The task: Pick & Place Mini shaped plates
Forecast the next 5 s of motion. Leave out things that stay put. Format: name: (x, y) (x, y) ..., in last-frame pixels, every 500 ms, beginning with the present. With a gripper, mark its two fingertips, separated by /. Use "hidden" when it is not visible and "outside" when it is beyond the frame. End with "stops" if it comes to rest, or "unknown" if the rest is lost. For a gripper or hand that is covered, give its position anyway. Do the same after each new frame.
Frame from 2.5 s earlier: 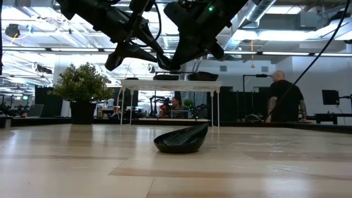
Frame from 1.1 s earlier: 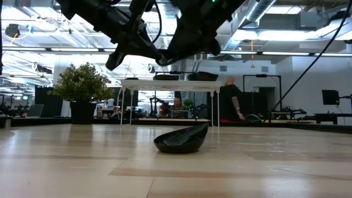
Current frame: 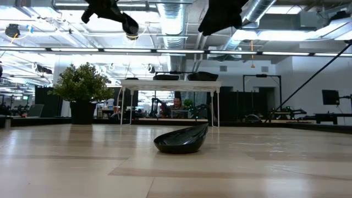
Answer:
black teardrop mini plate: (130, 25) (133, 55) (134, 71) (132, 77) stops
robot's left gripper: (125, 28)/(125, 28) (130, 61)/(130, 60) (130, 75)/(130, 75) (129, 76)/(130, 76) (131, 69)/(133, 68) (124, 49)/(126, 46) (114, 40)/(115, 33) (102, 31)/(103, 21) (64, 8)/outside outside outside
robot's right gripper: (199, 30)/(203, 34) (200, 42)/(203, 44) (201, 43)/(204, 46) (200, 43)/(204, 46) (199, 39)/(202, 42) (196, 20)/(199, 27) (220, 5)/(224, 17) (253, 1)/(256, 22) (242, 65)/(250, 83) (177, 83)/(188, 97) (215, 115)/(230, 126)

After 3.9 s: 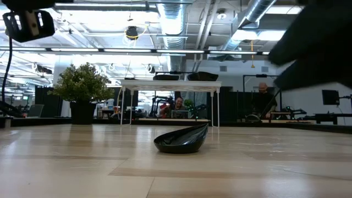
black teardrop mini plate: (182, 140) (182, 140) (182, 140) (182, 140) (182, 140) (189, 141) (178, 134) (143, 91) (149, 81) (175, 70) (172, 59)
robot's left gripper: (71, 12)/outside outside outside outside outside outside outside outside outside (110, 35)/(113, 19) (137, 43)/(142, 32)
robot's right gripper: (264, 41)/(270, 65) (183, 92)/(195, 104) (213, 114)/(227, 125) (199, 118)/(228, 134) (191, 121)/(212, 132) (199, 125)/(205, 128) (188, 118)/(189, 119) (156, 84)/(156, 84) (151, 76)/(151, 76) (172, 69)/(172, 69) (172, 49)/(172, 49)

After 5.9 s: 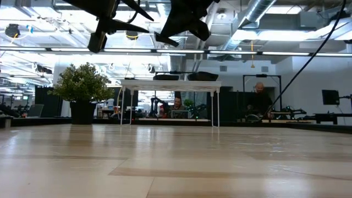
black teardrop mini plate: (166, 40) (163, 35) (163, 32) (165, 31) (165, 31) (164, 32) (164, 32) (165, 31) (161, 26) (156, 19) (139, 39)
robot's left gripper: (149, 38)/(153, 28) (150, 41)/(154, 32) (151, 41)/(154, 34) (152, 38)/(153, 36) (152, 38)/(153, 36) (152, 38)/(153, 36) (152, 38)/(153, 36) (152, 37)/(153, 35) (154, 42)/(155, 40) (148, 21)/(148, 20) (133, 35)/(133, 35)
robot's right gripper: (163, 38)/(163, 38) (160, 32)/(160, 32) (158, 29)/(158, 29) (158, 30)/(158, 30) (158, 30)/(158, 30) (158, 30)/(159, 30) (160, 18)/(165, 29) outside outside (205, 2)/(210, 7) (196, 29)/(203, 32)

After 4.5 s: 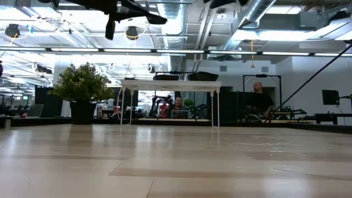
black teardrop mini plate: (156, 19) (139, 39) (134, 57) (131, 66) (131, 69) (131, 71) (131, 72) (131, 78) stops
robot's left gripper: (148, 21)/(148, 20) (133, 35)/(133, 35) (127, 55)/(127, 55) (129, 65)/(129, 64) (129, 65)/(129, 64) (128, 65)/(130, 64) (128, 66)/(129, 65) (127, 66)/(128, 65) (132, 61)/(133, 60) (127, 32)/(128, 29) (106, 37)/(105, 33)
robot's right gripper: (205, 2)/(210, 7) (196, 29)/(203, 32) (192, 36)/(200, 39) (193, 36)/(200, 39) (193, 36)/(200, 39) (193, 36)/(200, 39) (193, 36)/(200, 39) (193, 36)/(200, 39) (193, 36)/(200, 39) (192, 36)/(199, 39) outside/(195, 7)

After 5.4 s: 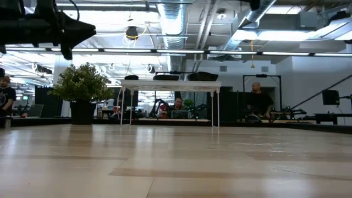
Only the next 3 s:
robot's left gripper: (95, 38)/(94, 34) (98, 45)/(97, 41) (98, 43)/(96, 39) (98, 41)/(95, 36) stops
robot's right gripper: outside (251, 7)/(252, 16) (262, 40)/(261, 48) (270, 54)/(267, 62) stops

